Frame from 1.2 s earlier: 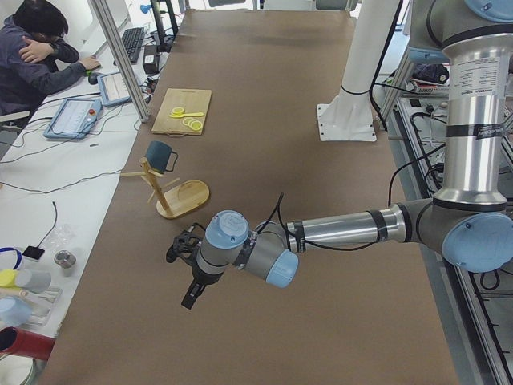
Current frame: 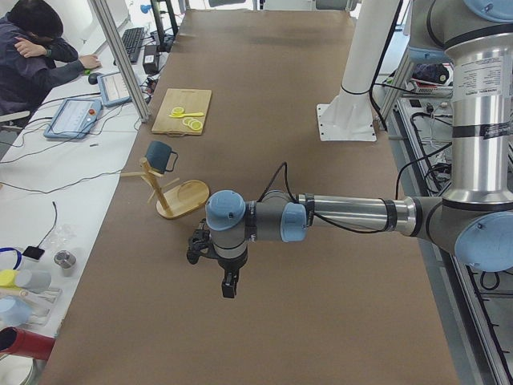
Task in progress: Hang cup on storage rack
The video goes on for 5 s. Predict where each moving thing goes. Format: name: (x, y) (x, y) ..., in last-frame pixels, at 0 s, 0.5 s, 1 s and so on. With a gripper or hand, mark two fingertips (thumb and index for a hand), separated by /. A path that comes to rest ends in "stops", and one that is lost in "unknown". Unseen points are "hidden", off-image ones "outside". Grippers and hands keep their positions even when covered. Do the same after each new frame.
hand on the left: (17, 38)/(14, 46) (14, 41)/(11, 50) (14, 41)/(11, 51) (14, 41)/(12, 51) (24, 50)/(20, 58) (34, 60)/(29, 65) (44, 69)/(37, 73) (40, 65)/(32, 69) (35, 60)/(27, 64) (29, 57)/(21, 61) (20, 61)/(15, 66)
robot's left gripper: (233, 292)/(239, 263) (231, 281)/(238, 252) (231, 277)/(238, 248) (235, 279)/(242, 250) (238, 282)/(244, 252) stops

